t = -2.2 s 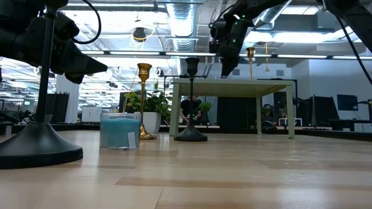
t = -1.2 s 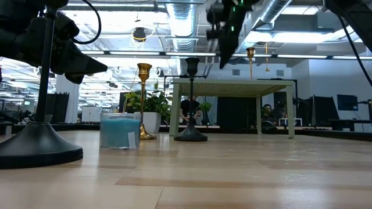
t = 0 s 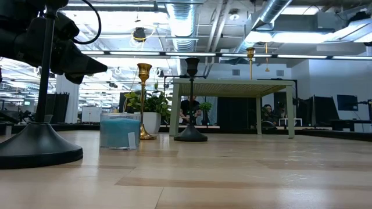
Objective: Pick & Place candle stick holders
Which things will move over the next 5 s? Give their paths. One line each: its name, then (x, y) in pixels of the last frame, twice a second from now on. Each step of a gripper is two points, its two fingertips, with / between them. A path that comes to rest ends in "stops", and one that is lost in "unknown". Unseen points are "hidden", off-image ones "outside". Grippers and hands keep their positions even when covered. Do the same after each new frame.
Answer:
robot's left gripper: (106, 69)/(106, 69) (106, 69)/(106, 69) (106, 69)/(106, 69) (106, 69)/(106, 69) (106, 68)/(106, 67) (103, 87)/(103, 87) (107, 97)/(105, 94) (110, 103)/(105, 99) (66, 86)/(55, 77) (47, 73)/(39, 69) (30, 101)/(29, 101)
robot's right gripper: (252, 3)/(251, 3) (271, 51)/(271, 52) (269, 52)/(269, 52) (271, 68)/(271, 68) (270, 66)/(270, 67) (271, 68)/(271, 68) stops

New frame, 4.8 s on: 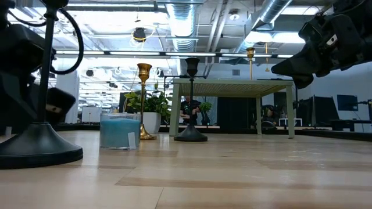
black candlestick holder: (42, 93) (42, 93) (42, 93) (42, 93) (43, 93) (50, 92) (73, 86) (103, 56) (124, 30) (149, 40) (175, 50)
robot's left gripper: (33, 121)/(32, 121) outside (34, 83)/(24, 80) (61, 66)/(20, 44) (74, 85)/(19, 56) (77, 83)/(55, 70) (91, 83)/(88, 81) (104, 48)/(103, 46) outside (166, 12)/(166, 12) (192, 41)/(192, 41)
robot's right gripper: (271, 70)/(271, 70) (271, 70)/(271, 70) (270, 70)/(270, 70) (270, 70)/(270, 71) (271, 71)/(271, 71) (272, 76)/(272, 76) (272, 77)/(272, 77) (274, 81)/(274, 81) stops

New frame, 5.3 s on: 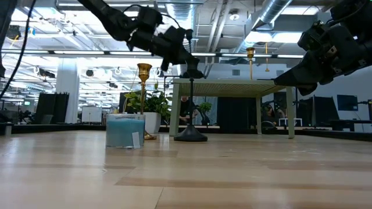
black candlestick holder: (191, 56) (193, 59) (194, 61) (194, 63) stops
robot's left gripper: (196, 63)/(197, 63) (201, 67)/(201, 67) (201, 71)/(201, 71) (199, 76)/(199, 76) (198, 77)/(199, 77) (197, 75)/(200, 72) (188, 70)/(191, 67) (169, 53)/(169, 50) (129, 43)/(129, 43) (111, 49)/(111, 49) (108, 90)/(108, 90)

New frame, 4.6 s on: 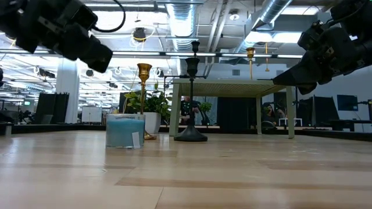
gold candlestick holder: (143, 102) (143, 102) (143, 102) (143, 102) (143, 102) (143, 102) (144, 102) (144, 102) (142, 87) (150, 53) (161, 28)
robot's left gripper: (110, 53)/(110, 53) (109, 87)/(109, 87) (107, 102)/(106, 102) (116, 112)/(111, 107) (136, 112)/(132, 108) (146, 124)/(144, 122) (147, 124)/(146, 123) (147, 123)/(147, 123) (147, 104)/(147, 104) (152, 78)/(152, 77) (166, 37)/(166, 36)
robot's right gripper: (273, 82)/(273, 82) (273, 81)/(273, 81) (270, 81)/(270, 81) (270, 81)/(270, 81) (270, 81)/(270, 81) (270, 81)/(270, 82) (270, 82)/(270, 82) (270, 82)/(270, 82) (270, 82)/(270, 82) (270, 80)/(270, 80) (266, 66)/(266, 66)

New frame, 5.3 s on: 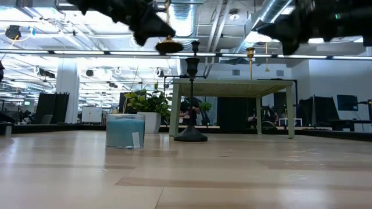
gold candlestick holder: (168, 18) (193, 20) (199, 14) (200, 13) (199, 15) (199, 14) (198, 15) (199, 18) (214, 21) (238, 24) (253, 44)
robot's left gripper: (176, 34)/(176, 33) (200, 36)/(200, 35) (207, 27)/(207, 26) (207, 26)/(207, 26) (206, 30)/(206, 29) (206, 29)/(206, 29) (205, 30)/(206, 30) (205, 31)/(206, 29) (190, 21)/(190, 19) (173, 20)/(173, 19) (174, 19)/(174, 18)
robot's right gripper: (258, 31)/(258, 31) (236, 14)/(236, 18) (204, 9)/(206, 14) (197, 11)/(199, 15) outside/(211, 0) (196, 10)/(197, 15) (195, 4)/(195, 6) (196, 7)/(196, 7) (205, 13)/(205, 13) (234, 16)/(234, 16) (251, 41)/(251, 41)

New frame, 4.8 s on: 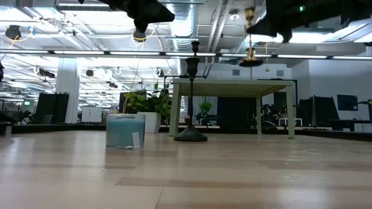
gold candlestick holder: (251, 38) (256, 52) (259, 58) (256, 60) stops
robot's left gripper: (174, 19)/(173, 18) (174, 19)/(174, 18) (174, 19)/(174, 18) (174, 19)/(174, 18) (174, 19)/(174, 17) (174, 19)/(174, 18) (174, 19)/(174, 18) (174, 18)/(174, 17) (175, 17)/(175, 16) (175, 16)/(175, 15) (178, 9)/(178, 8)
robot's right gripper: (247, 31)/(247, 31) (253, 46)/(253, 46) (256, 53)/(256, 53) (251, 60)/(251, 60) (253, 65)/(255, 66) (258, 50)/(260, 51) (271, 51)/(271, 53) (273, 39)/(272, 42) stops

